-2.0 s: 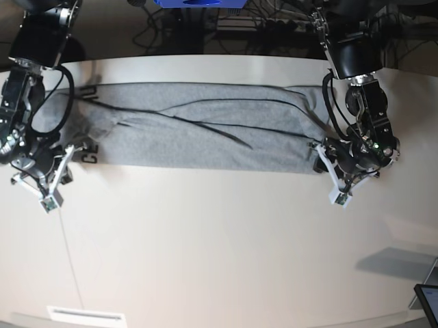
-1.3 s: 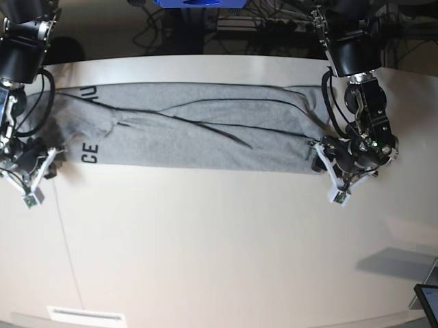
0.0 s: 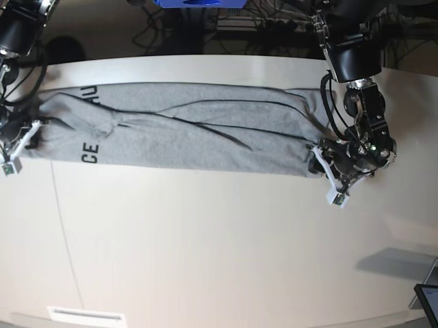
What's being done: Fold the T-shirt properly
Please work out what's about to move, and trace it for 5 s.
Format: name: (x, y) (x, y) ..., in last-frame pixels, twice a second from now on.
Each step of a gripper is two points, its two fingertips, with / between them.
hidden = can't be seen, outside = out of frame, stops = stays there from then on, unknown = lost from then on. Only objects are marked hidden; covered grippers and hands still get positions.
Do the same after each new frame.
robot's left gripper: (324, 170)/(310, 164) (327, 176)/(312, 170) (350, 182)/(334, 176) (351, 167)/(334, 161) (348, 151)/(329, 146) (346, 147)/(327, 142) (348, 144)/(323, 139) (341, 138)/(316, 136) (309, 144)/(289, 142) (300, 140)/(289, 139) (300, 137)/(298, 137)
robot's right gripper: (35, 143)/(35, 143) (19, 164)/(10, 167) (69, 141)/(57, 146) (82, 125)/(62, 131) (84, 128)/(66, 133) stops

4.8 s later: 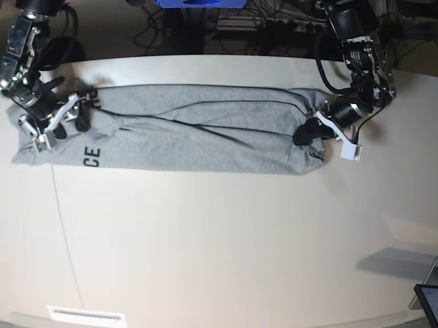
grey T-shirt with black lettering: (173, 130) (168, 130) (154, 129) (139, 129) (128, 128) stops
robot's left gripper: (298, 137)/(295, 137) (289, 145)/(287, 144) (244, 147)/(242, 147) (185, 141)/(183, 141) (161, 141)/(159, 141) (156, 140)/(154, 139) (134, 147)/(123, 134) (170, 156)/(163, 147) (190, 136)/(190, 136) (202, 136)/(202, 136) (211, 167)/(211, 167)
robot's right gripper: (84, 126)/(66, 131) (85, 125)/(67, 129) (85, 124)/(67, 129) (85, 124)/(67, 129) (85, 124)/(66, 129) (85, 124)/(66, 129) (85, 124)/(66, 129) (88, 124)/(70, 130) (88, 125)/(70, 130) (82, 129)/(65, 136) (86, 139)/(69, 150)

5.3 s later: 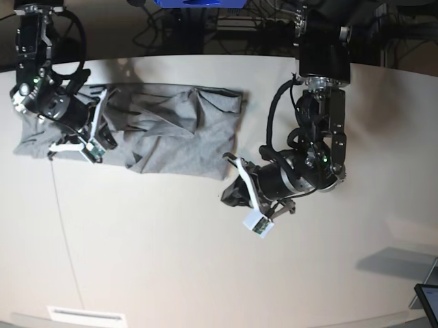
robot's left gripper: (225, 193)/(225, 193) (276, 184)/(276, 184) (287, 171)/(287, 171) (283, 169)/(282, 169) (283, 170)/(283, 170) (283, 170)/(283, 170) (283, 170)/(283, 170) (229, 177)/(226, 174) (234, 175)/(217, 155) (203, 154)/(190, 132) (184, 125)/(175, 101)
robot's right gripper: (111, 147)/(110, 147) (152, 145)/(152, 146) (185, 144)/(185, 144) (197, 148)/(197, 148) (164, 115)/(164, 115) (130, 99)/(130, 99) (127, 132)/(127, 132) (96, 154)/(96, 154) (69, 142)/(46, 156) (71, 138)/(47, 151) (53, 125)/(30, 132)

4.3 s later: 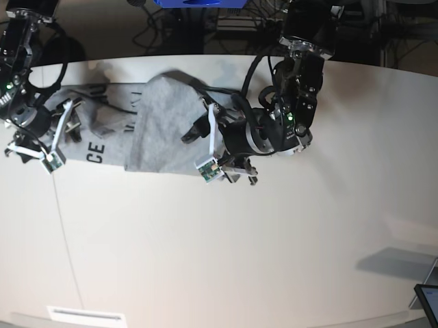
grey T-shirt with black lettering: (130, 126) (128, 128) (126, 131) (130, 138) (146, 148) (152, 153) (152, 155) (147, 154) stops
robot's left gripper: (202, 157)/(189, 134) (185, 131)/(176, 108) (192, 121)/(183, 98) (188, 128)/(178, 108) (219, 146)/(208, 126) (232, 157)/(219, 137) (256, 182)/(239, 162) (288, 174)/(288, 174) (289, 156)/(288, 156) stops
robot's right gripper: (75, 141)/(52, 155) (48, 138)/(23, 146) (64, 115)/(43, 120) (72, 129)/(51, 134) (93, 139)/(72, 149) (94, 140)/(74, 152) (80, 142)/(59, 153) (70, 150)/(49, 162) (13, 144)/outside (37, 143)/(22, 135) (32, 147)/(19, 137)

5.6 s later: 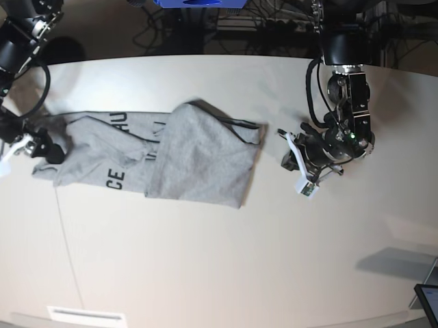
grey T-shirt with black lettering: (146, 154) (147, 154) (148, 153) (145, 152) (128, 148) (121, 147) (121, 147) (125, 149) (132, 149) (140, 150) (147, 149)
robot's left gripper: (284, 158)/(284, 158) (277, 160)/(277, 160) (263, 159)/(263, 159) (270, 159)/(269, 159) (268, 159)/(268, 159) (233, 162)/(233, 162) (219, 159)/(219, 159) (217, 159)/(216, 158) stops
robot's right gripper: (62, 157)/(49, 149) (68, 149)/(54, 143) (79, 151)/(66, 145) (77, 141)/(75, 140) (49, 141)/(47, 141) (43, 149)/(42, 149) (50, 144)/(49, 144) (48, 156)/(46, 156) (66, 154)/(64, 154) (90, 152)/(89, 153) (112, 151)/(111, 152)

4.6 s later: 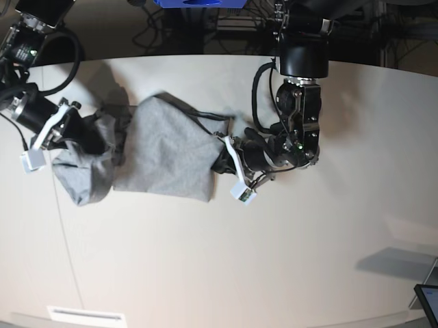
grey T-shirt with black lettering: (142, 150) (149, 149) (156, 147) (165, 146) (169, 146) (170, 145) (170, 144) (170, 144) (170, 144) (184, 146) (201, 148)
robot's left gripper: (215, 158)/(215, 158) (214, 157)/(214, 156) (214, 156)/(214, 155) (219, 153)/(219, 153) (226, 152)/(226, 152) (227, 152)/(226, 152) (251, 154)/(251, 154) (279, 158)/(278, 158) (288, 155)/(288, 155) stops
robot's right gripper: (98, 152)/(97, 153) (113, 151)/(112, 152) (132, 150)/(131, 150) (153, 146)/(152, 147) (162, 142)/(161, 143) (178, 136)/(170, 141) (171, 137)/(162, 143) (128, 154)/(127, 155) (135, 158)/(134, 158) (179, 148)/(178, 148) (232, 153)/(231, 154)

